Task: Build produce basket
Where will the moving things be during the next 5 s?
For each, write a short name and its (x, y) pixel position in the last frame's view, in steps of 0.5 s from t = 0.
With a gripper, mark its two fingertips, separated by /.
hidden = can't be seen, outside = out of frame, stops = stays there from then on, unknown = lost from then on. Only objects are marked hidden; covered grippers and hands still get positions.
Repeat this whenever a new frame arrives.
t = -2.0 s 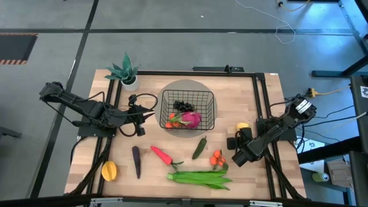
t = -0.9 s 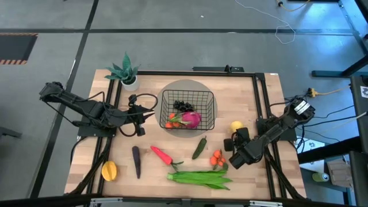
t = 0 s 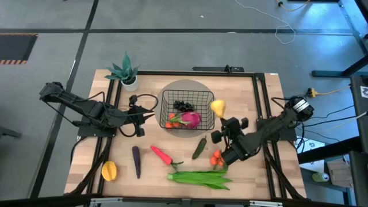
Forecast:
yellow pear: (219, 108) (203, 105) (199, 103) (200, 104) (202, 109) stops
robot's right gripper: (220, 119)/(220, 119) (207, 116)/(207, 116) (204, 112)/(204, 112) (204, 112)/(204, 112) (202, 113)/(206, 111) (193, 126)/(195, 122) (194, 151)/(195, 146) (193, 156)/(193, 152) (197, 155)/(196, 151) (201, 156)/(199, 152) (194, 160)/(193, 156)

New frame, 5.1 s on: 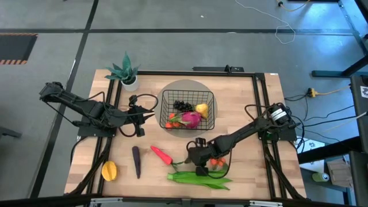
dark green cucumber: hidden hidden hidden hidden hidden hidden hidden hidden (186, 146) (191, 118) hidden
robot's right gripper: (193, 162)/(193, 158) (187, 165)/(186, 161) (185, 162)/(184, 157) (189, 163)/(187, 154) (195, 162)/(193, 154) (193, 162)/(192, 154) (195, 162)/(194, 154) (194, 158)/(194, 155) (189, 149)/(189, 146) (195, 118)/(196, 116) (198, 108)/(198, 105)

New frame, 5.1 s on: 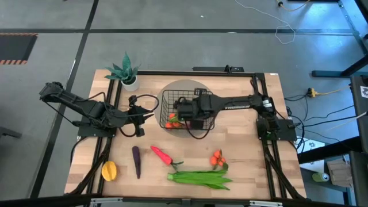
orange-red fruit cluster: (219, 160) (219, 160) (219, 160) hidden hidden hidden (219, 160) (219, 160) (219, 159) (217, 155) (215, 150)
robot's right gripper: (195, 107)/(196, 105) (193, 111)/(196, 102) (206, 128)/(208, 118) (219, 148)/(221, 139) (224, 164)/(230, 157) (216, 166)/(222, 160) (218, 169)/(225, 163) (220, 167)/(226, 162) (219, 163)/(222, 160) (222, 163)/(222, 163) (225, 158)/(225, 158)

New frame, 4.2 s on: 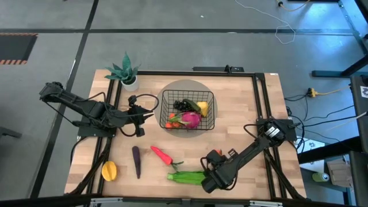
orange-red fruit cluster: (219, 159) (217, 153) (215, 148) (203, 142) (181, 143) (175, 145) stops
robot's left gripper: (154, 112)/(154, 113) (154, 112)/(154, 113) (154, 112)/(154, 113) (153, 112)/(154, 113) (153, 112)/(154, 113) (153, 112)/(153, 114) (152, 125)/(152, 127) (152, 138)/(152, 140) (146, 152)/(146, 154) (148, 147)/(149, 148) (146, 148)/(146, 152)
robot's right gripper: (220, 162)/(222, 161) (222, 163)/(222, 163) (222, 155)/(222, 155) (208, 140)/(208, 140) (194, 124)/(194, 124) (195, 131)/(195, 131) (190, 146)/(190, 146) (193, 156)/(193, 156) (199, 164)/(202, 160) stops

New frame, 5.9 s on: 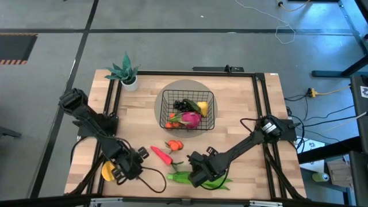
purple eggplant: hidden hidden hidden hidden (139, 150) (166, 121) (179, 108) stops
green leafy vegetable: (200, 179) (200, 179) (200, 179) (200, 179) (201, 180) (200, 180) (200, 180) (200, 180) (199, 178) (190, 175) (187, 174)
robot's left gripper: (140, 166)/(135, 170) (138, 166)/(132, 169) (140, 163)/(135, 166) (137, 163)/(136, 165) (146, 150)/(145, 151) (173, 115)/(172, 116) (184, 102)/(184, 104) (189, 101)/(187, 107) (161, 95)/(161, 101) (141, 94)/(142, 100) (127, 100)/(129, 105)
robot's right gripper: (197, 166)/(199, 162) (196, 168)/(199, 164) (196, 168)/(198, 164) (199, 172)/(201, 169) (210, 183)/(212, 179) (211, 183)/(213, 179) (215, 187)/(216, 183) (215, 186)/(217, 182) (212, 183)/(214, 179) (189, 172)/(190, 168) (171, 155)/(172, 151)

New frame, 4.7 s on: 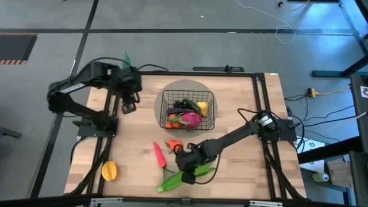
orange-red fruit cluster: (175, 145) (175, 145) (175, 145) (176, 144) (177, 144) (170, 141) (173, 127) (185, 109) hidden (204, 122) hidden
red carrot with leaves: (161, 159) (161, 159) (161, 159) (161, 159) (161, 159) (153, 165) (148, 168) stops
robot's left gripper: (134, 94)/(136, 100) (127, 104)/(129, 110) (128, 108)/(129, 114) (129, 108)/(131, 113) (129, 108)/(131, 113) (129, 107)/(131, 113) (129, 106)/(131, 111) (129, 105)/(131, 111) (129, 105)/(131, 111) (129, 105)/(131, 111) (125, 128)/(125, 133)
robot's right gripper: (183, 169)/(184, 165) (168, 154)/(169, 150) (166, 150)/(167, 145) (167, 149)/(168, 145) (169, 146)/(169, 144) (163, 151)/(163, 151) (167, 126)/(167, 126) (191, 102)/(191, 102) (191, 106)/(192, 104) (190, 120)/(193, 115) (196, 149)/(197, 142)

